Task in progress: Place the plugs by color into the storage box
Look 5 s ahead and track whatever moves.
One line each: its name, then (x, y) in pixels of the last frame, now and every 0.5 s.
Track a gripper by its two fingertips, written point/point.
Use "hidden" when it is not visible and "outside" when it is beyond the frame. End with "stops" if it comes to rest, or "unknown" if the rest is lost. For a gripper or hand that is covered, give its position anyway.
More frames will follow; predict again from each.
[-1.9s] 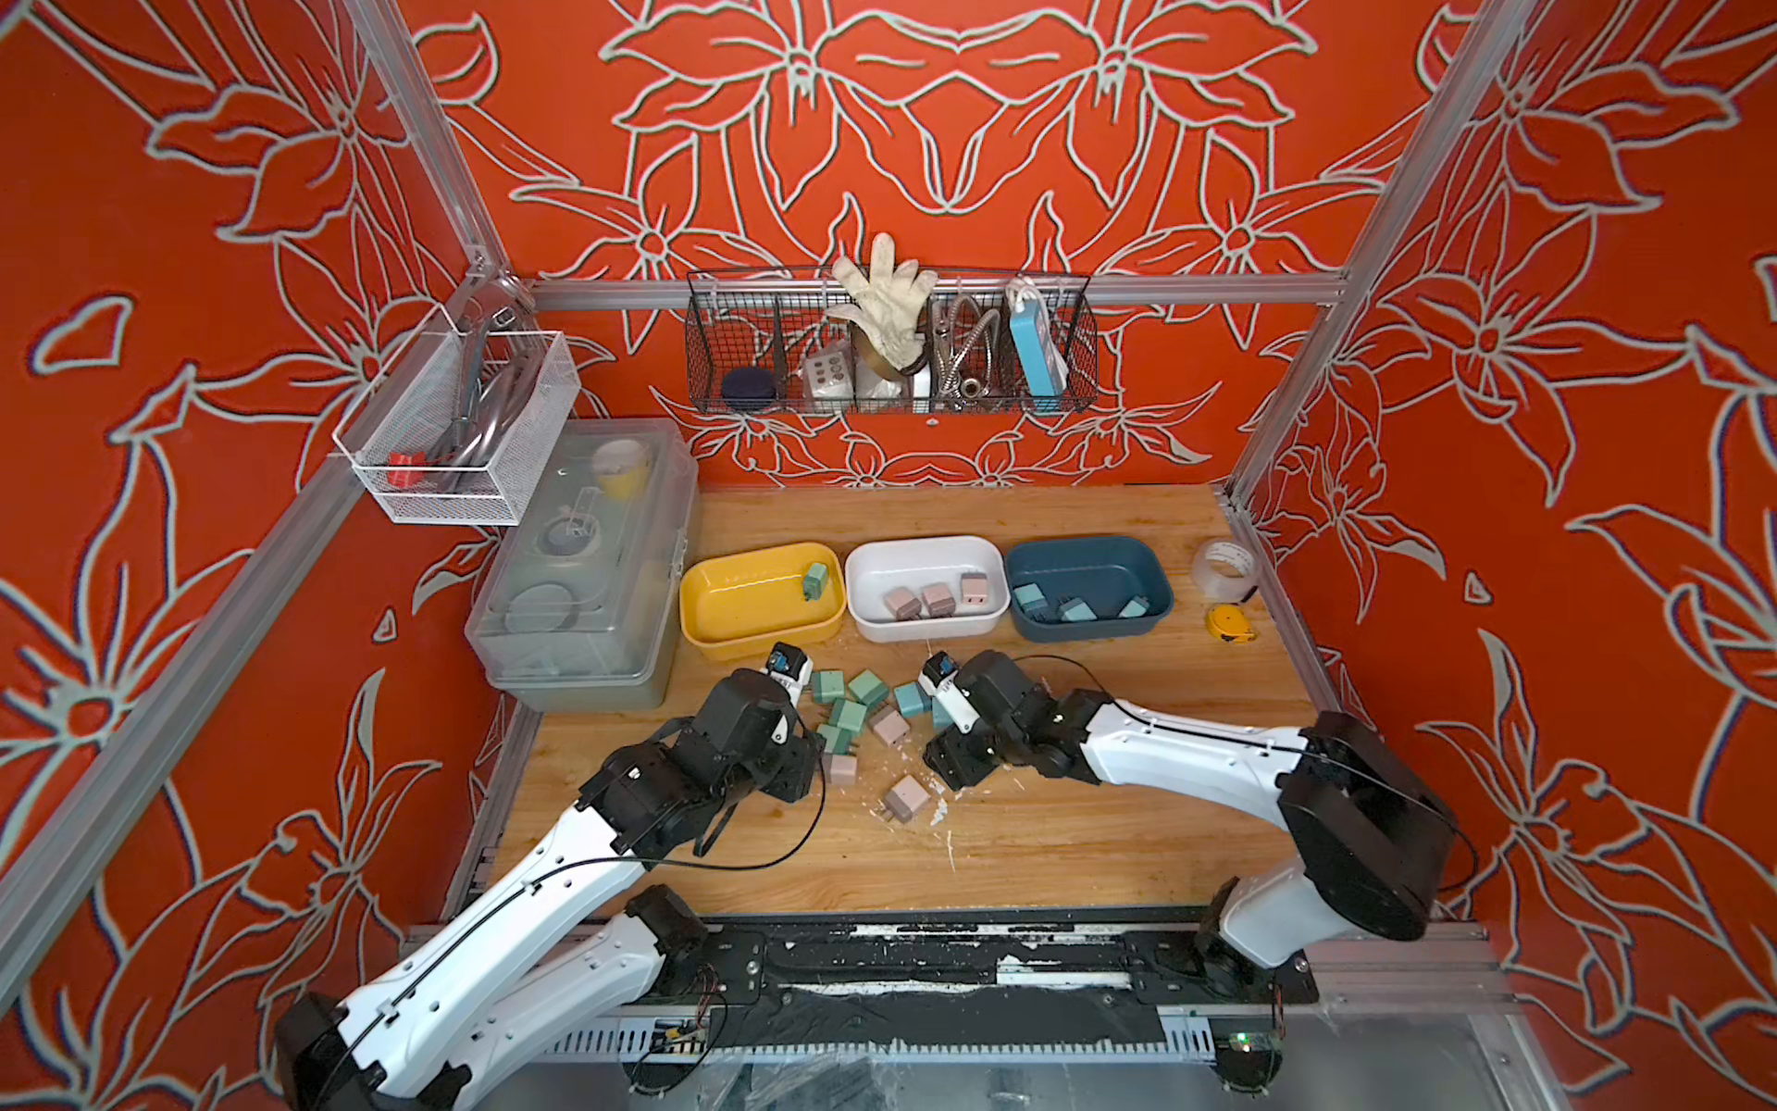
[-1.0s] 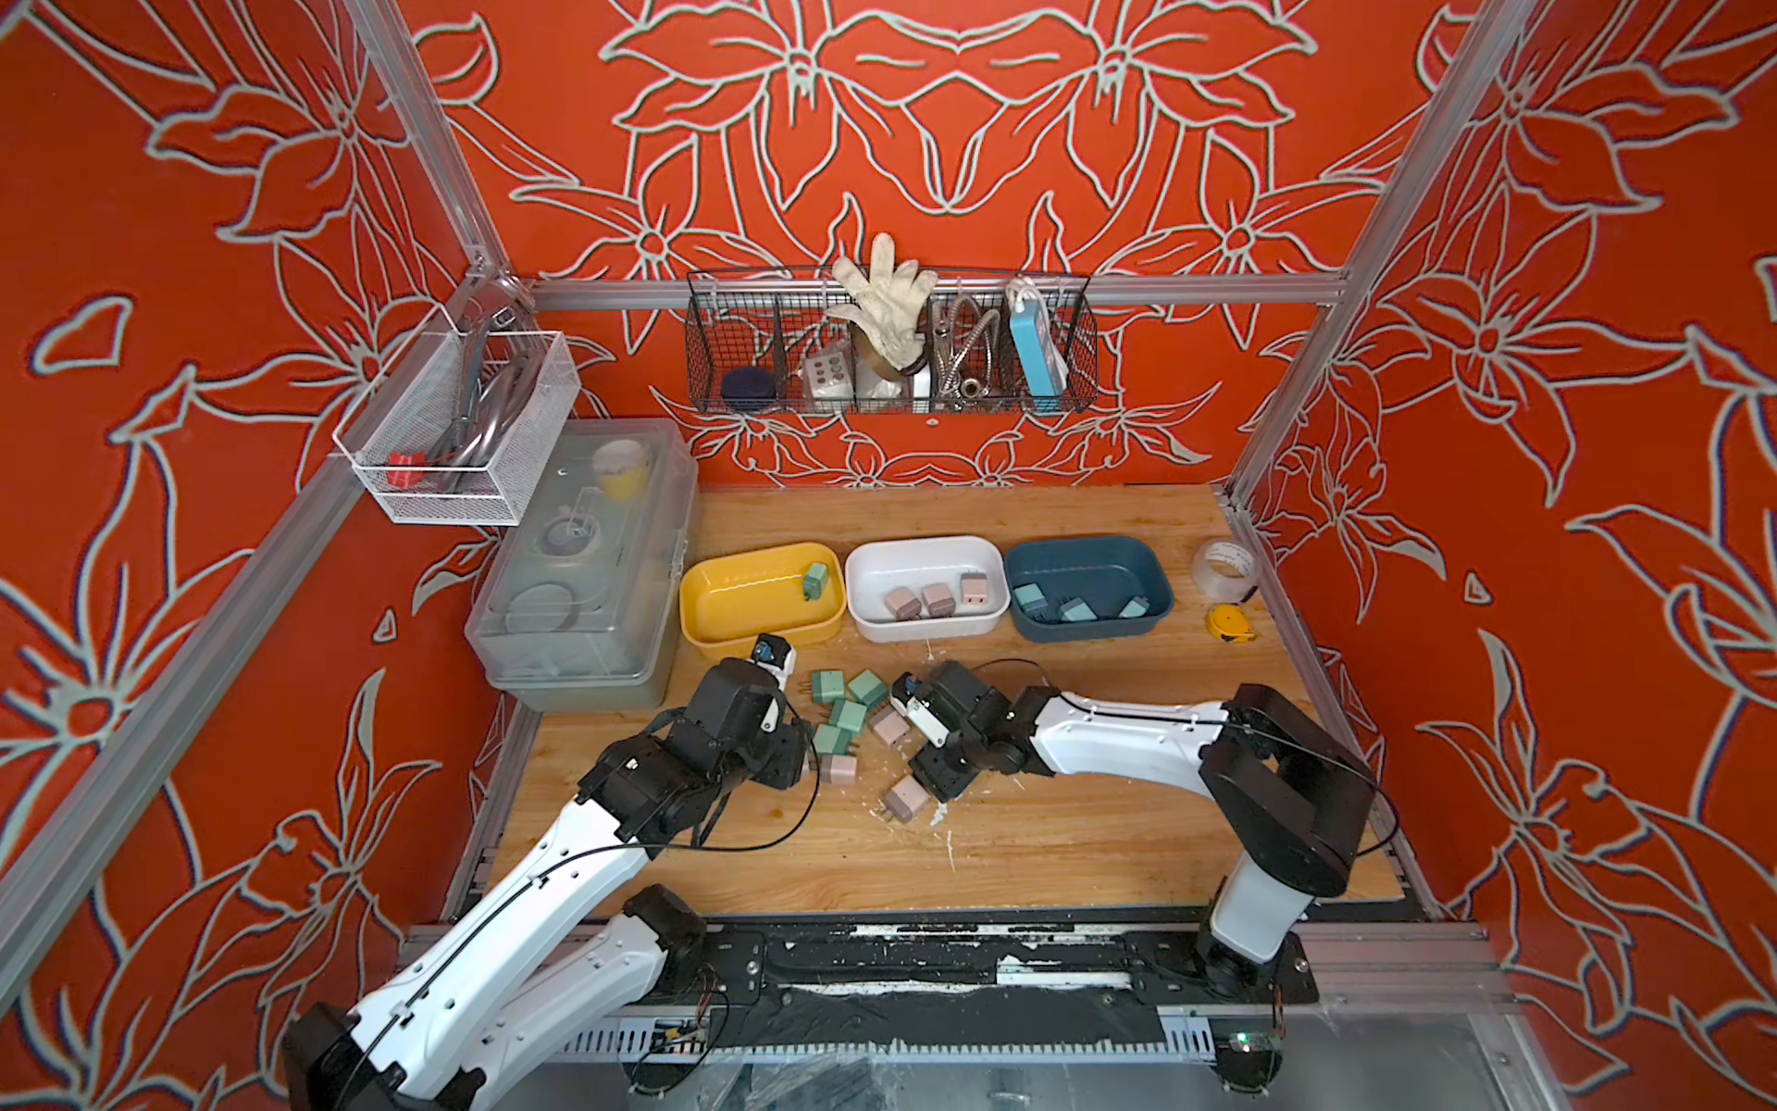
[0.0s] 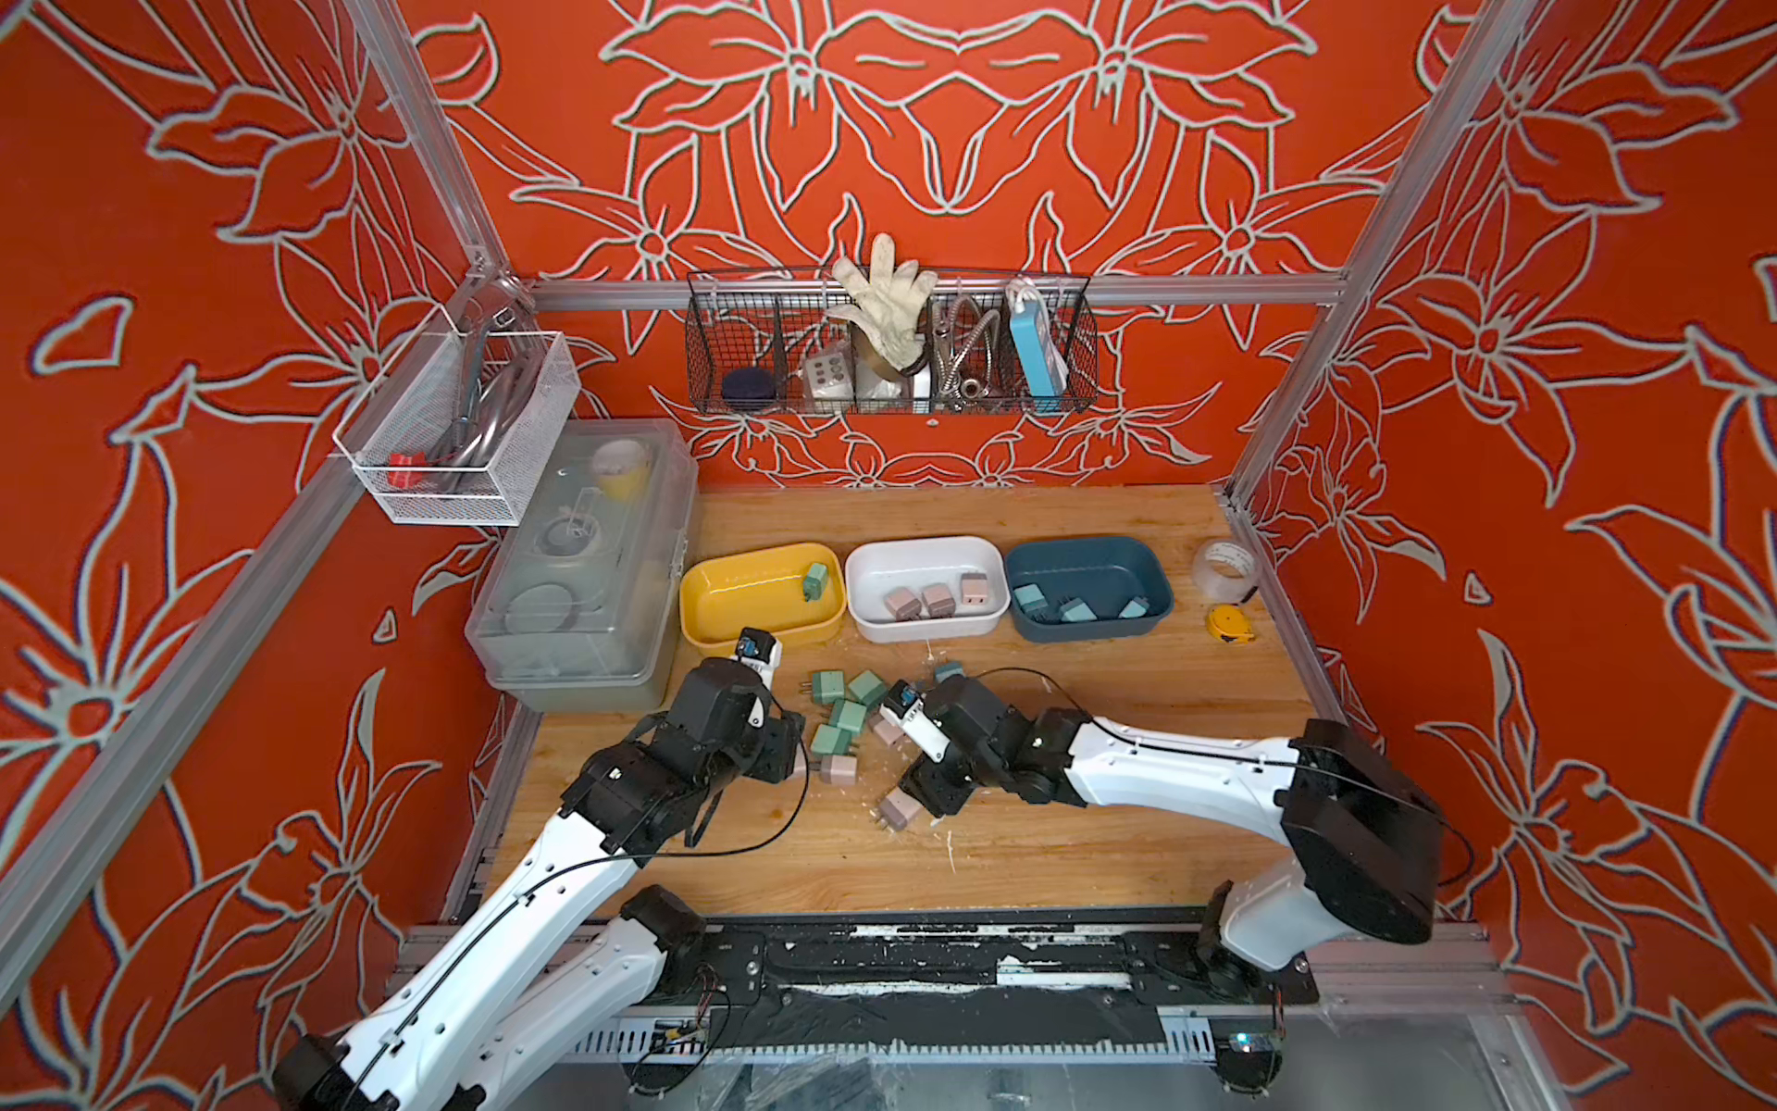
pink plug: (897, 808) hidden hidden (933, 675) hidden hidden (908, 578) stops
robot's left gripper: (755, 711)/(801, 722) (754, 709)/(801, 720) (754, 707)/(800, 718) (768, 676)/(814, 685) (803, 637)/(847, 645) (813, 639)/(855, 649) (814, 646)/(856, 656) (814, 650)/(856, 659) (825, 675)/(865, 683) (808, 717)/(845, 722) (792, 734)/(829, 741)
robot's right gripper: (901, 787)/(929, 751) (886, 823)/(909, 787) (892, 815)/(911, 782) (932, 684)/(959, 661) (938, 615)/(969, 598) (918, 587)/(947, 575) (908, 582)/(948, 570) (924, 587)/(966, 574) (953, 640)/(994, 625) (937, 690)/(973, 667) (944, 673)/(980, 653)

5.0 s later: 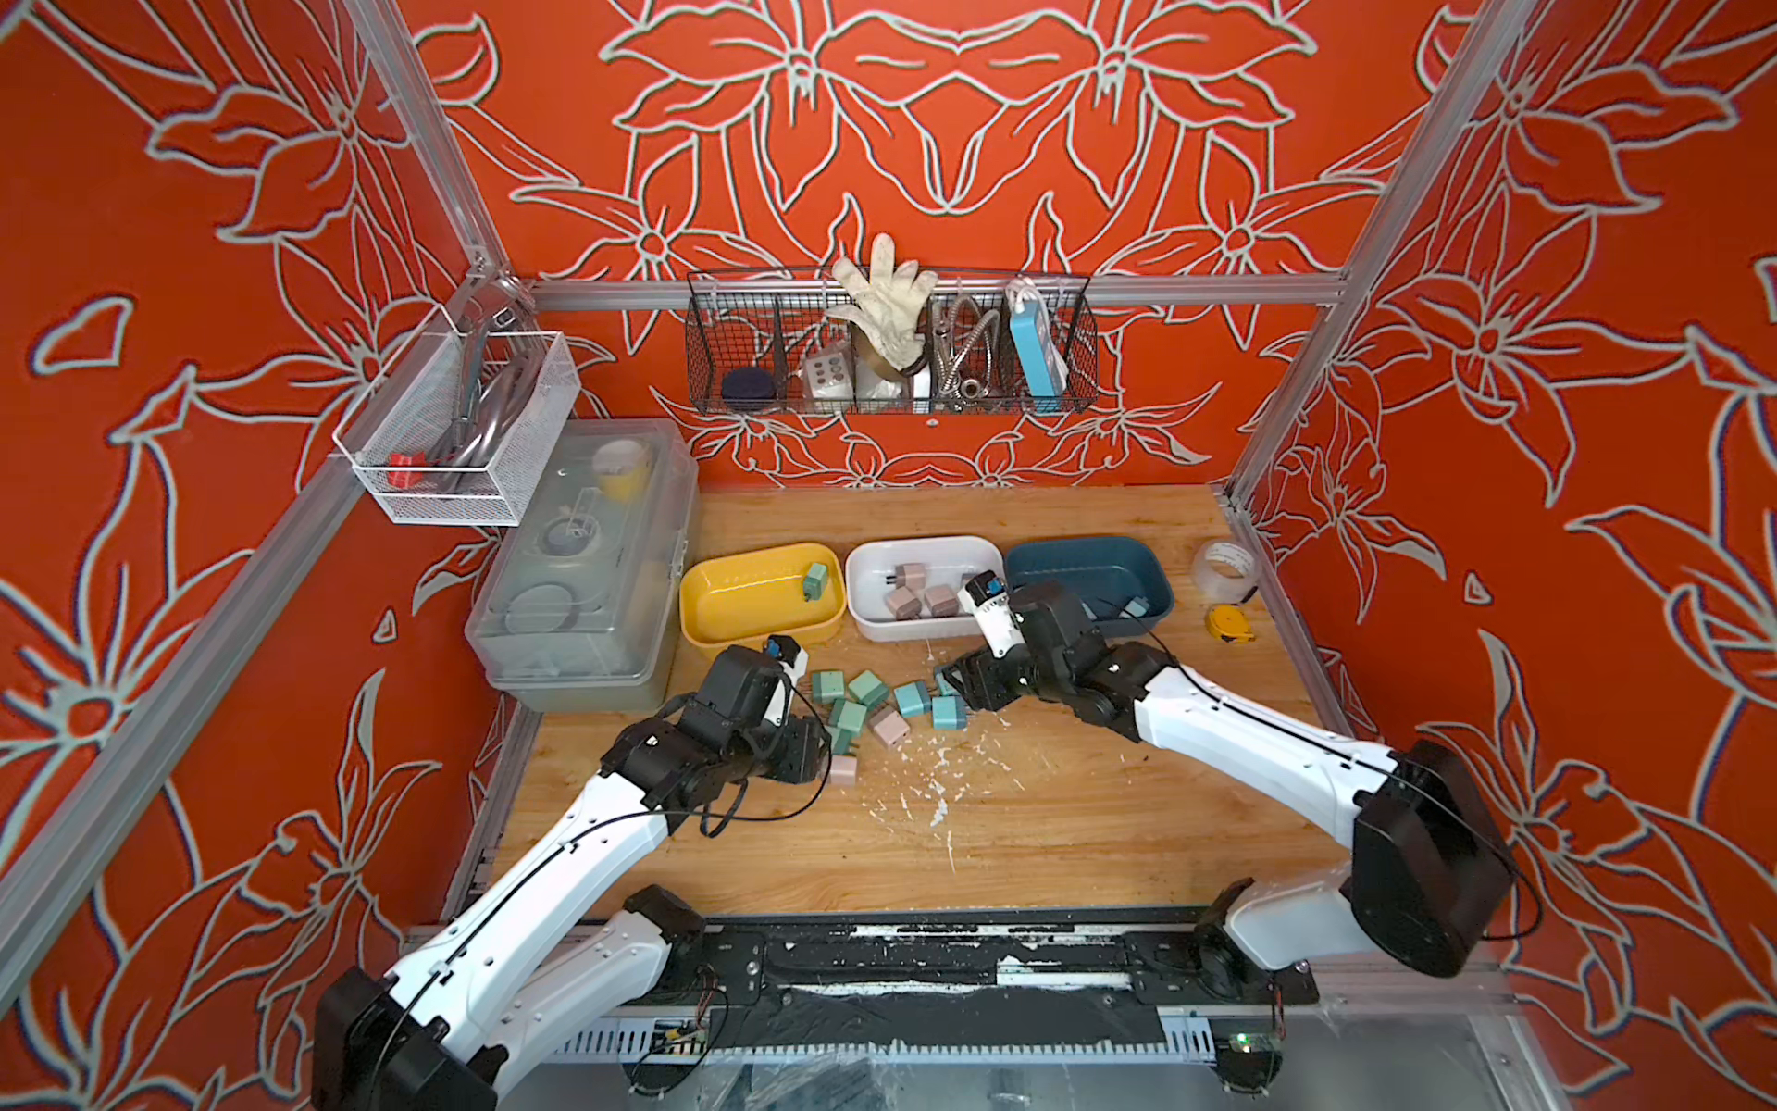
pink plug: (888, 725) (888, 725) hidden hidden hidden (906, 734) (930, 705) hidden hidden hidden hidden
robot's left gripper: (792, 735)/(829, 742) (790, 734)/(827, 742) (786, 736)/(823, 744) (789, 736)/(825, 745) (789, 736)/(825, 745) (793, 737)/(829, 745) (813, 693)/(849, 702) (828, 671)/(866, 686) (811, 665)/(851, 680) stops
robot's right gripper: (944, 673)/(980, 654) (892, 712)/(924, 687) (880, 743)/(912, 715) (877, 750)/(906, 723) (888, 747)/(909, 727) (912, 768)/(930, 745) (945, 703)/(967, 682) (958, 632)/(983, 615) (913, 619)/(935, 603) (871, 605)/(893, 590) (870, 606)/(893, 592)

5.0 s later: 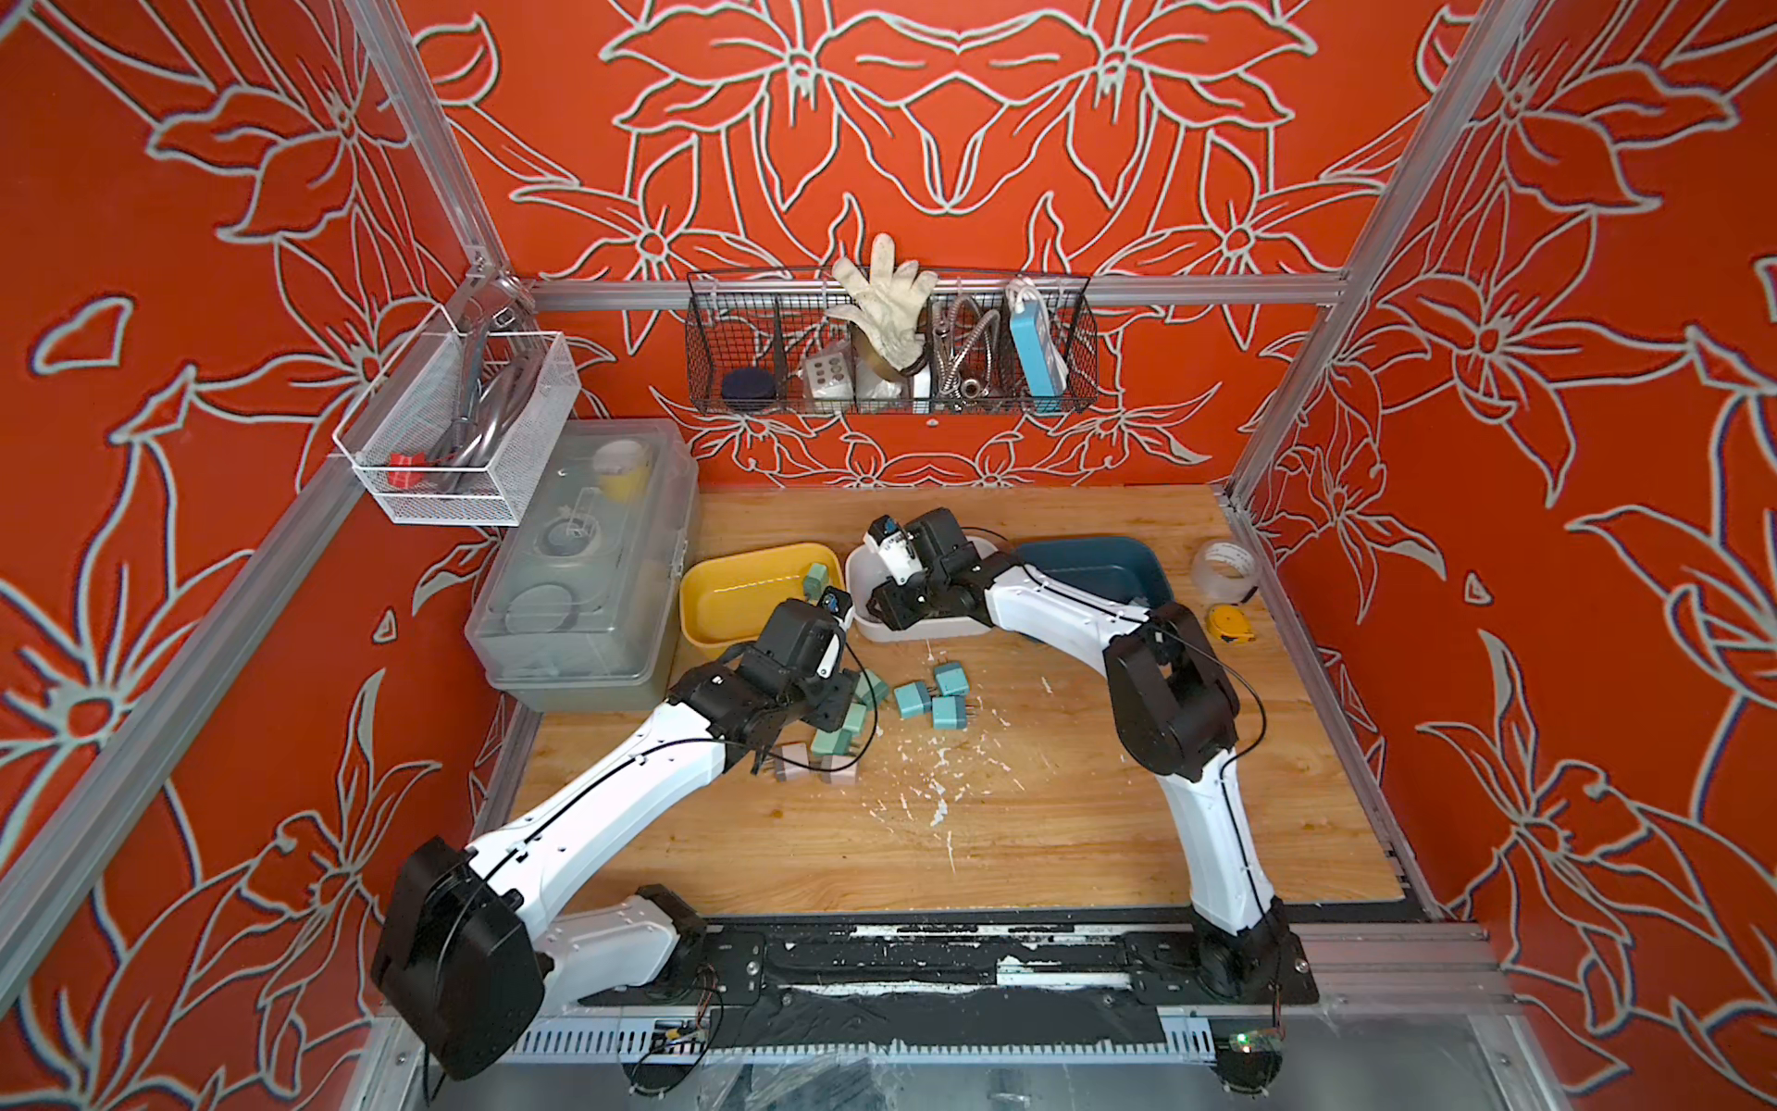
robot's left gripper: (811, 668)/(851, 686) (820, 645)/(858, 663) (826, 625)/(863, 640) (843, 619)/(878, 633) (869, 649)/(903, 656) (840, 677)/(877, 685) (816, 725)/(850, 735) (820, 732)/(853, 743) stops
robot's right gripper: (870, 606)/(893, 592) (903, 554)/(921, 550) (924, 539)/(936, 538) (948, 525)/(957, 525) (948, 574)/(963, 572) (946, 629)/(970, 622) (934, 687)/(961, 672) (943, 689)/(970, 675) (936, 716)/(966, 700) (926, 719)/(957, 699) (923, 724)/(957, 703)

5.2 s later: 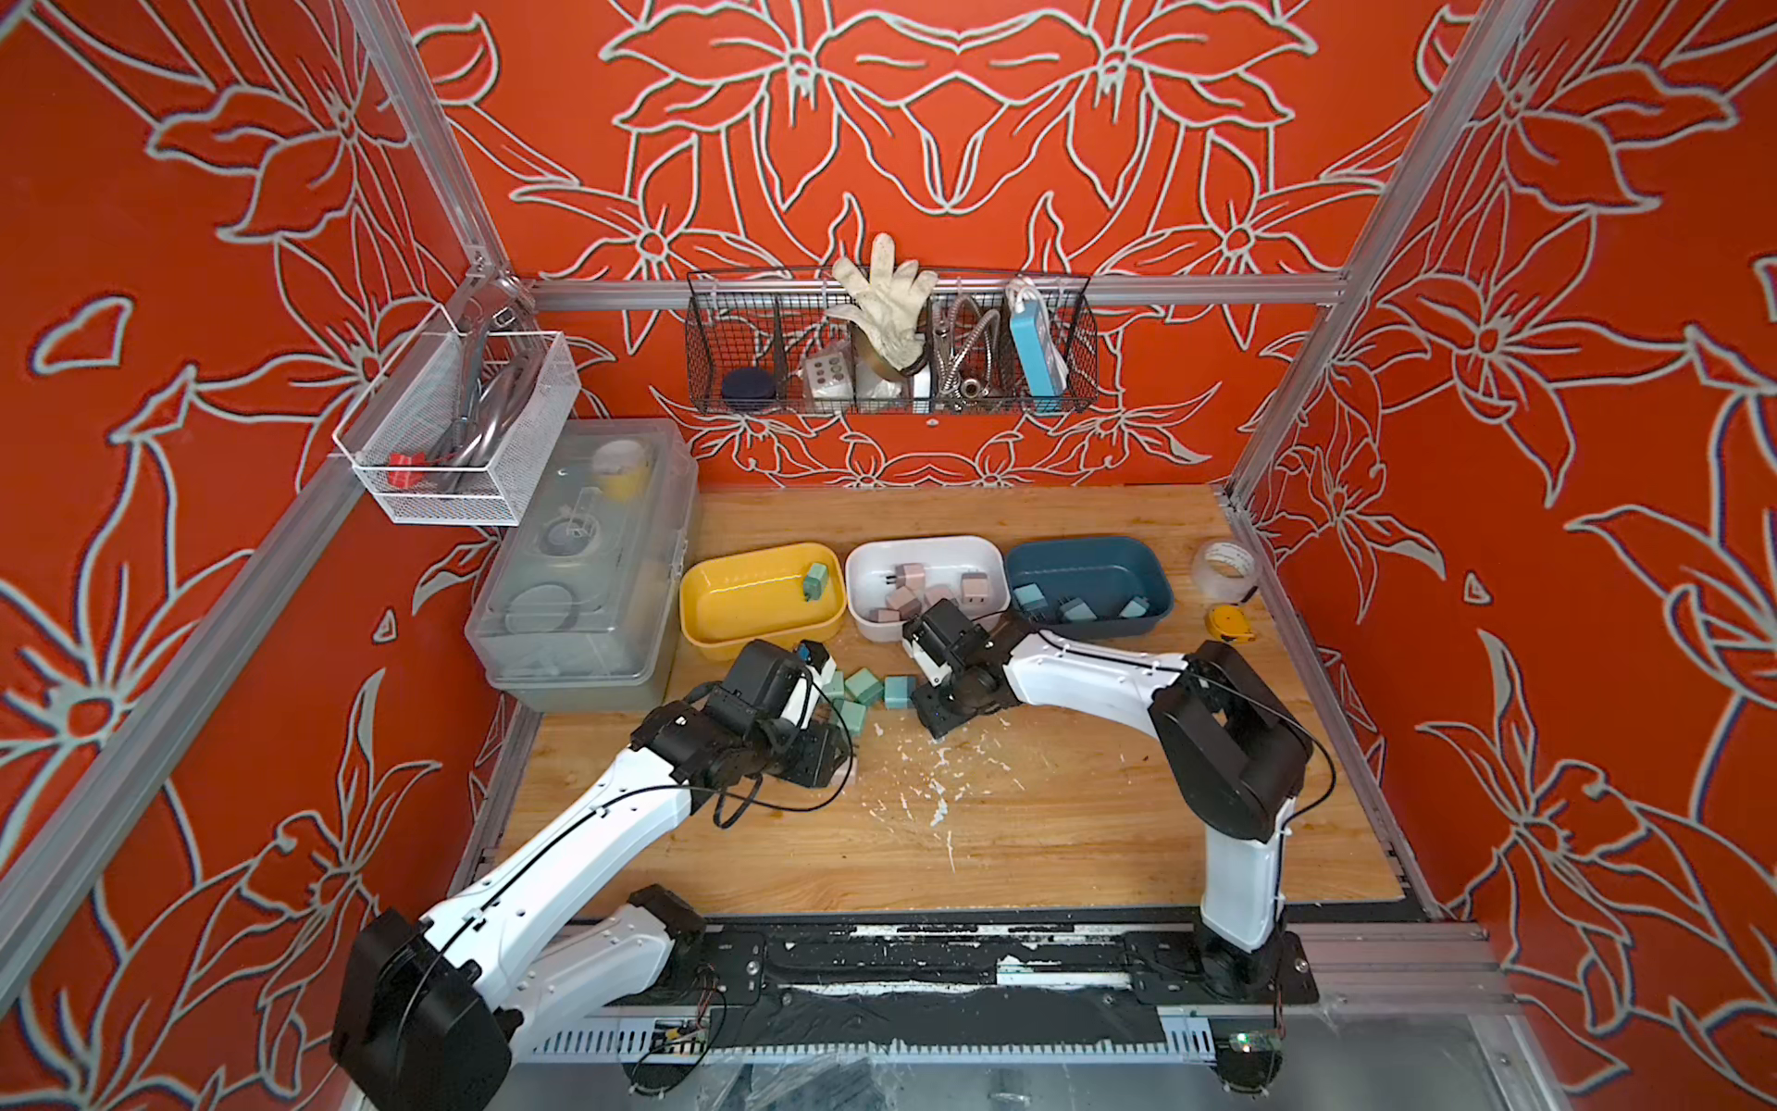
robot's left gripper: (813, 744)/(846, 754) (811, 742)/(844, 752) (820, 713)/(854, 722) (853, 692)/(885, 699) (865, 694)/(897, 700) (863, 702)/(896, 708) (861, 694)/(895, 701) (851, 694)/(886, 702) (832, 726)/(866, 735) (818, 737)/(853, 746) (820, 760)/(858, 767)
robot's right gripper: (923, 720)/(953, 702) (934, 724)/(963, 704) (968, 680)/(998, 662) (1020, 622)/(1052, 611) (1056, 594)/(1088, 589) (1044, 588)/(1080, 583) (1046, 582)/(1083, 578) (1009, 602)/(1048, 593) (973, 675)/(1011, 661) (947, 699)/(983, 682) (937, 700)/(973, 682)

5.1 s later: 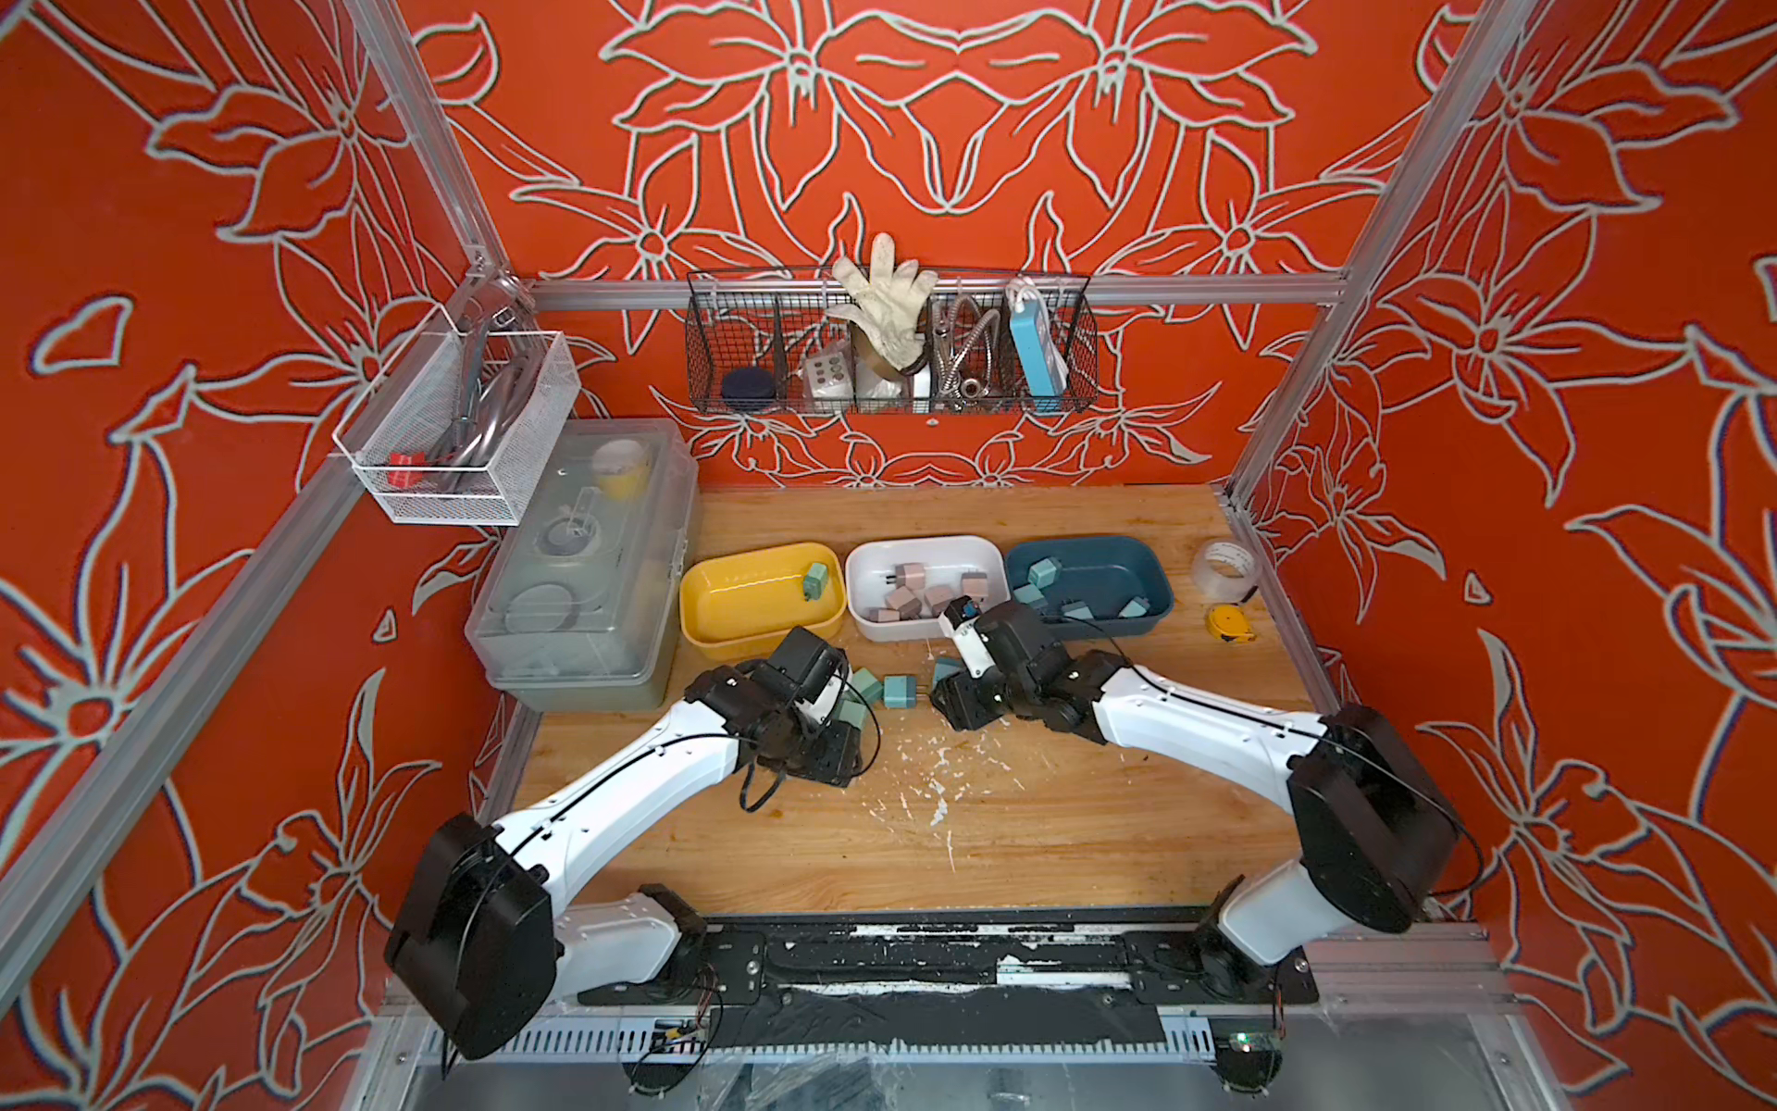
pink plug: hidden (841, 767) (841, 767) (842, 765) (849, 750) (886, 669) (925, 608) (944, 589) (947, 589) (935, 572) (933, 572)
robot's left gripper: (821, 759)/(859, 767) (796, 723)/(836, 732) (770, 706)/(814, 714) (769, 703)/(812, 709) (767, 700)/(809, 704) (776, 704)/(816, 708) (794, 714)/(831, 717) (802, 718)/(837, 720) stops
robot's right gripper: (931, 700)/(967, 682) (871, 760)/(896, 732) (838, 777)/(857, 745) (843, 782)/(853, 762) (854, 772)/(863, 753) (890, 689)/(902, 676) (923, 618)/(938, 611) (942, 602)/(957, 600) (948, 602)/(963, 600) (939, 580)/(967, 574) (944, 590)/(976, 583)

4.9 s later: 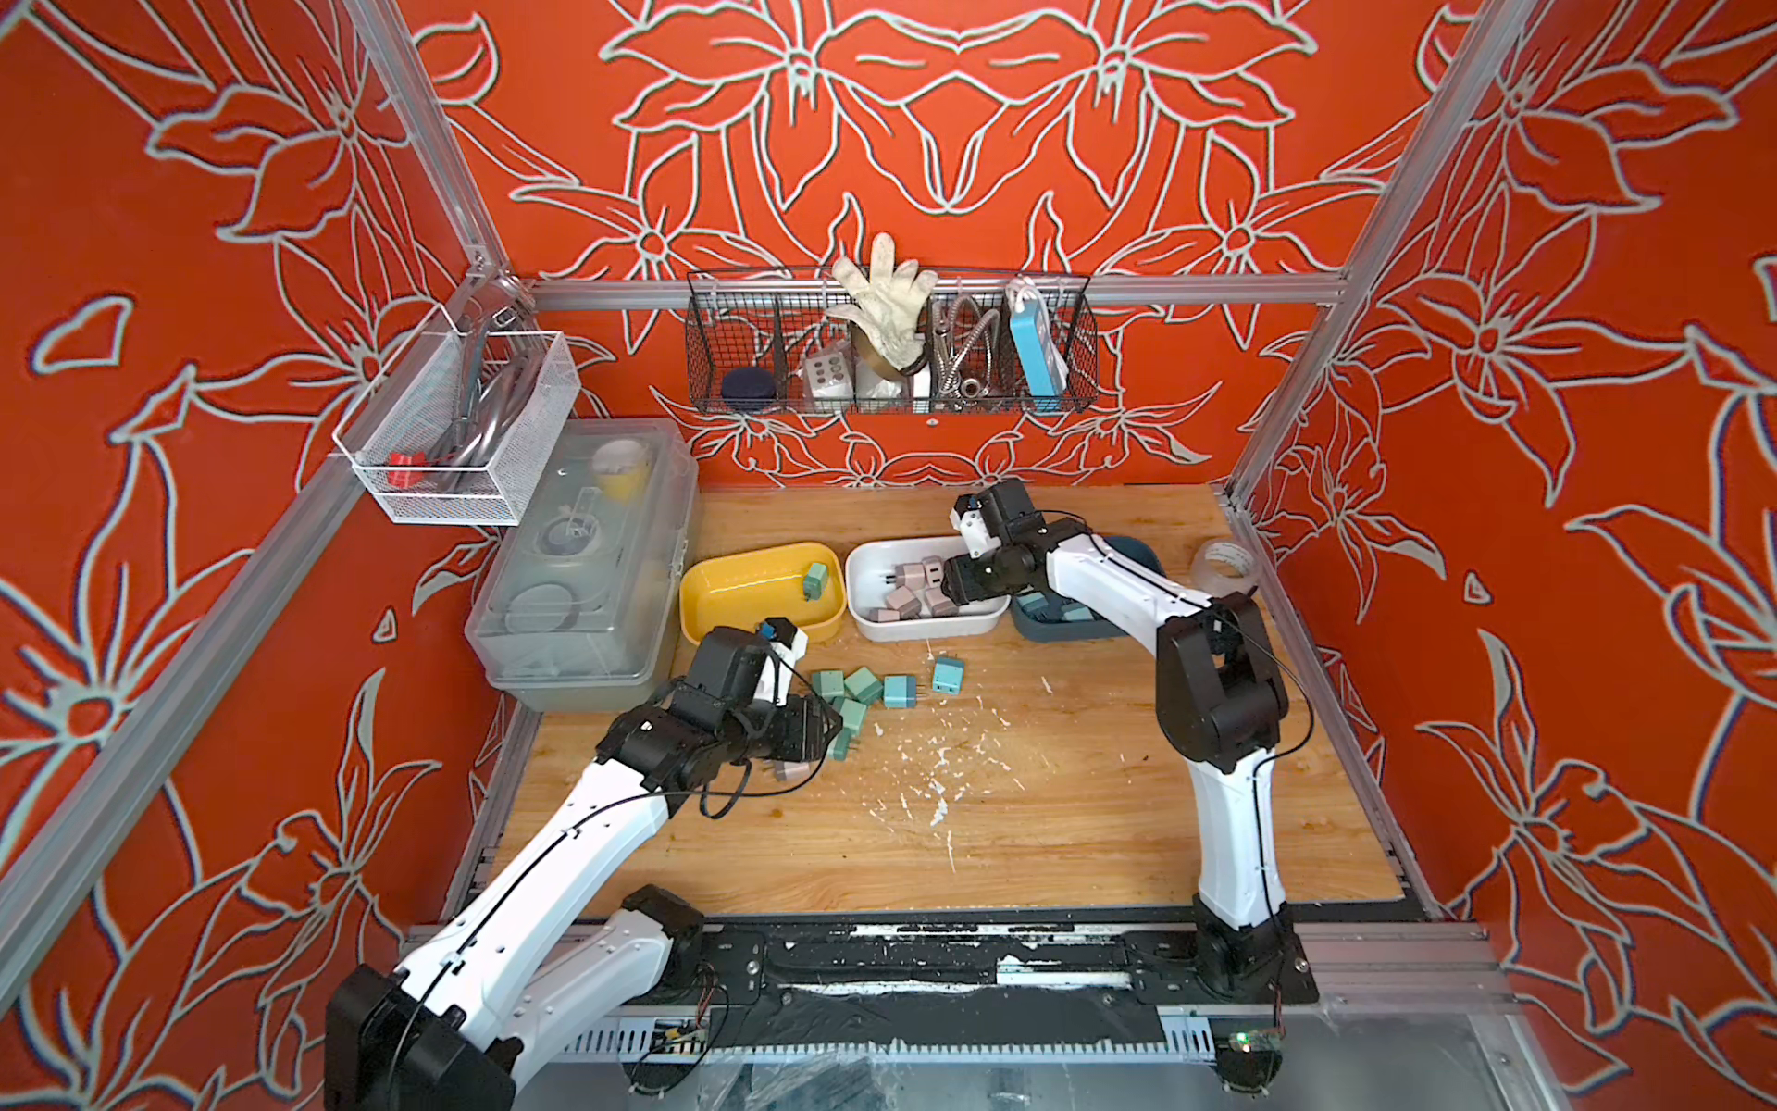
robot's left gripper: (807, 721)/(841, 723) (807, 721)/(841, 723) (807, 721)/(841, 723) (809, 722)/(841, 724) (781, 702)/(814, 704) (722, 718)/(762, 716) (677, 716)/(721, 709) stops
robot's right gripper: (944, 588)/(976, 581) (949, 593)/(982, 586) (954, 605)/(986, 596) (923, 651)/(954, 635) (876, 702)/(900, 677) (830, 738)/(847, 698) (801, 773)/(809, 726) (786, 783)/(792, 737) (791, 787)/(796, 745) (790, 774)/(795, 742) (797, 753)/(805, 723)

